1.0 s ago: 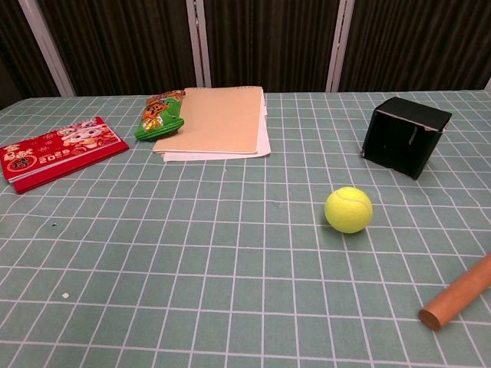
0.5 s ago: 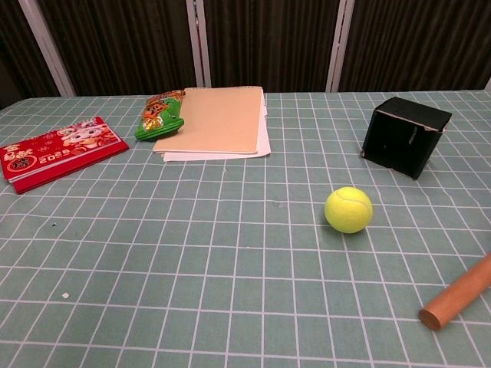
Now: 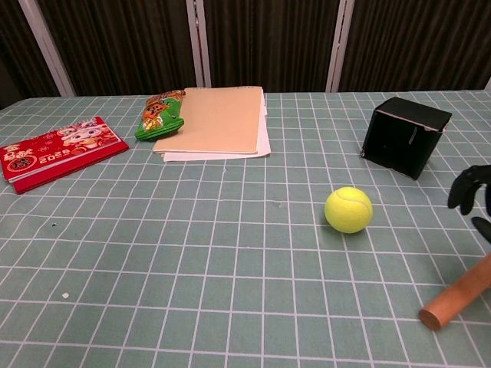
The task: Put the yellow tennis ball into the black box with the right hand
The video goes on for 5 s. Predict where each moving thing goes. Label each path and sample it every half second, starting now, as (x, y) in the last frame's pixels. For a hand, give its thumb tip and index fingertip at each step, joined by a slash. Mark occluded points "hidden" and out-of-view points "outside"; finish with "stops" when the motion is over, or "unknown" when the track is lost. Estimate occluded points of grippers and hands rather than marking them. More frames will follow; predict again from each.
yellow tennis ball: (348, 210) (348, 210) (348, 210) (348, 210) (348, 210) (349, 209) (353, 202) (357, 195) (360, 186) (363, 180) (364, 176)
wooden rolling pin: (466, 287) (466, 287) (466, 287) (463, 284) (463, 283) (462, 281) (461, 280) stops
right robot hand: (473, 219)/(450, 206) (414, 232)/(391, 233) (349, 245)/(331, 248) (332, 243)/(314, 248) (322, 242)/(302, 252) (315, 238)/(293, 247) (322, 227)/(296, 226) (333, 212)/(303, 204) (350, 205)/(321, 197) (369, 201)/(340, 193) (367, 194)/(337, 182)

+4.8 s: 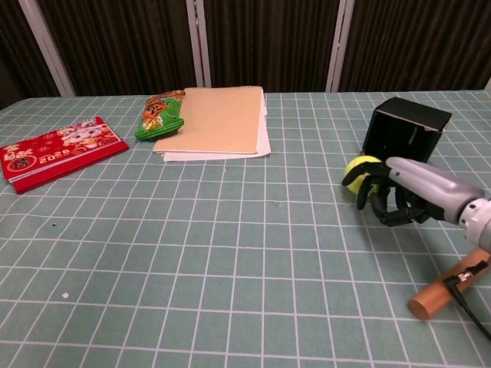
yellow tennis ball: (365, 176) (361, 176) (356, 169) (357, 158) (357, 156) (358, 155) (359, 154) (366, 152) (383, 148) (394, 146) (395, 145)
wooden rolling pin: (459, 278) (457, 276) (453, 269) (451, 266) (452, 266) (450, 264) (446, 258) (443, 254) stops
right robot hand: (374, 195)/(344, 184) (357, 192)/(327, 180) (353, 180)/(325, 163) (361, 171)/(336, 146) (353, 169)/(328, 142) (343, 164)/(319, 139) (335, 160)/(314, 139) (336, 153)/(317, 133) (353, 147)/(334, 126) (380, 145)/(361, 127) (387, 148)/(364, 130)

